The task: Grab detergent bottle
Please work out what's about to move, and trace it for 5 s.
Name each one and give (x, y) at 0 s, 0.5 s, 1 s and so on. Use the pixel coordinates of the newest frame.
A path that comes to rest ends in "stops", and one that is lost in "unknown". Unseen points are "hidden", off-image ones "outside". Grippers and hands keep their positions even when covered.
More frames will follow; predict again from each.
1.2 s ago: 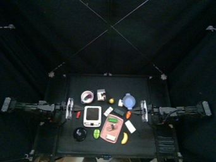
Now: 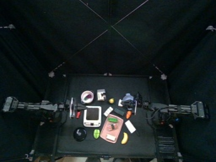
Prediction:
robot's right gripper: (124, 103) (124, 104) (125, 105) (123, 102) (121, 102) (120, 102) (120, 103) (121, 103) (121, 103) (120, 103) (120, 101)

